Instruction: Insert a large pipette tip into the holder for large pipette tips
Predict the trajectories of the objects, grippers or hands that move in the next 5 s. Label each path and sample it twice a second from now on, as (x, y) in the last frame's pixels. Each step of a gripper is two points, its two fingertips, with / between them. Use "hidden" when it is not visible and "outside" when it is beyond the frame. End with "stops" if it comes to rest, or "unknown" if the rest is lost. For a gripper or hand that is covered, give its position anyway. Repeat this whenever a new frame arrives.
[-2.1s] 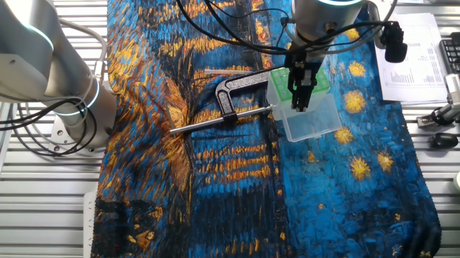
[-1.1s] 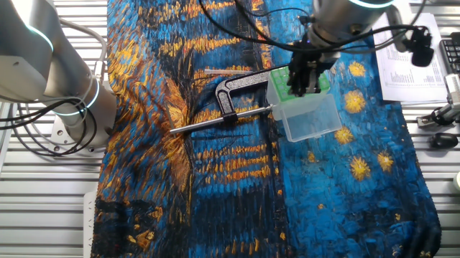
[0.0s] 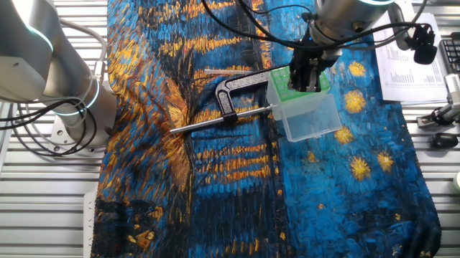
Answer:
gripper: (291, 85)/(292, 89) (291, 85)/(292, 89) (291, 85)/(292, 89) (292, 97)/(292, 97) (293, 97)/(293, 97) (290, 88)/(290, 88) (280, 63)/(280, 63) (272, 51)/(272, 51) (272, 51)/(272, 51) (255, 47)/(255, 47) (242, 42)/(241, 48)

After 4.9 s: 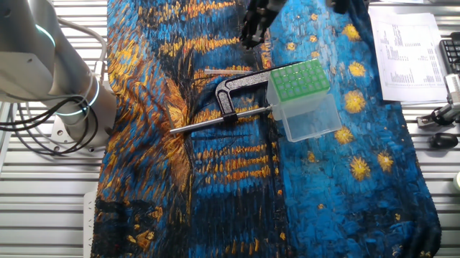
gripper: (243, 41)/(242, 47) (242, 41)/(241, 47) (235, 46)/(235, 52) (233, 51)/(232, 58) (233, 50)/(231, 61) (231, 51)/(230, 60) (226, 62)/(225, 67) (219, 63)/(218, 68) (217, 65)/(216, 71) stops

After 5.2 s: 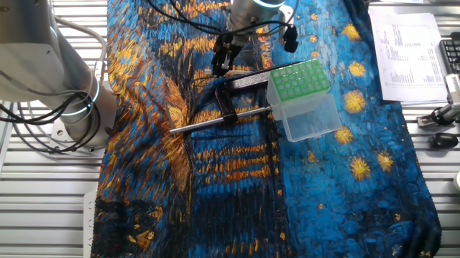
clear large pipette tip: (227, 72) (227, 72) (227, 72) (227, 72) (227, 72) (227, 72) (227, 72) (227, 72) (227, 71) (227, 70) (227, 62)
gripper: (214, 65)/(213, 75) (215, 64)/(214, 75) (214, 67)/(214, 72) (215, 69)/(215, 75) (214, 68)/(214, 73) (215, 68)/(214, 74) (214, 67)/(214, 73) (214, 68)/(214, 73) (214, 69)/(214, 73) (214, 69)/(214, 71) (212, 59)/(213, 61)

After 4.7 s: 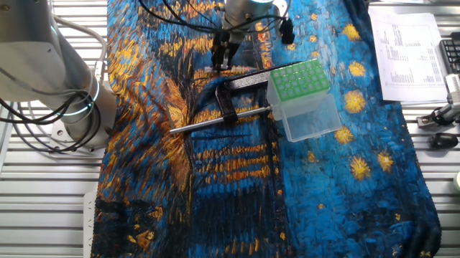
clear large pipette tip: (227, 69) (226, 57) (226, 52) (224, 48) (222, 44) (220, 40) (219, 39) (220, 27) (219, 29) (219, 72) (218, 80)
gripper: (213, 67)/(214, 69) (211, 56)/(212, 58) (211, 53)/(212, 55) (211, 54)/(212, 55) (210, 51)/(212, 52) (209, 46)/(211, 47) (208, 45)/(211, 46) (211, 35)/(214, 36) (213, 34)/(216, 35) (211, 34)/(219, 35) (211, 37)/(220, 38)

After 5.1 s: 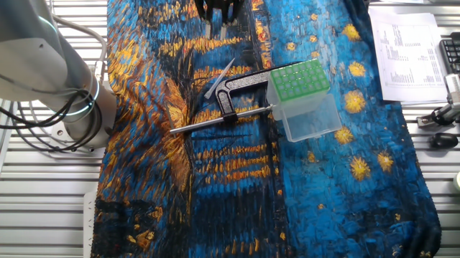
gripper: (213, 40)/(221, 41) (213, 49)/(221, 50) (216, 65)/(223, 67) (215, 66)/(222, 68) (215, 66)/(222, 68) (216, 66)/(223, 68) (214, 66)/(221, 68) (218, 78)/(224, 81) (219, 86)/(225, 88) (219, 85)/(226, 87) (219, 81)/(225, 83)

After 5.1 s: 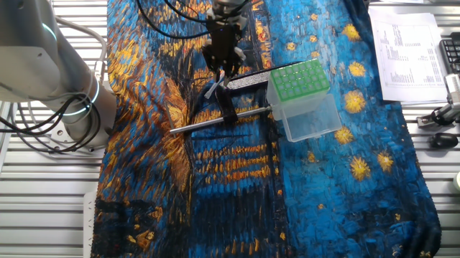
clear large pipette tip: (218, 80) (218, 80) (218, 80) (218, 80) (218, 80) (218, 80) (218, 80) (219, 78) (222, 66) (226, 51) (228, 40)
gripper: (218, 81)/(225, 83) (216, 76)/(222, 78) (215, 74)/(221, 76) (220, 71)/(226, 74) (220, 71)/(226, 74) (220, 72)/(225, 74) (220, 72)/(226, 74) (222, 72)/(224, 73) (224, 61)/(226, 61) (232, 42)/(234, 43) (231, 35)/(233, 36)

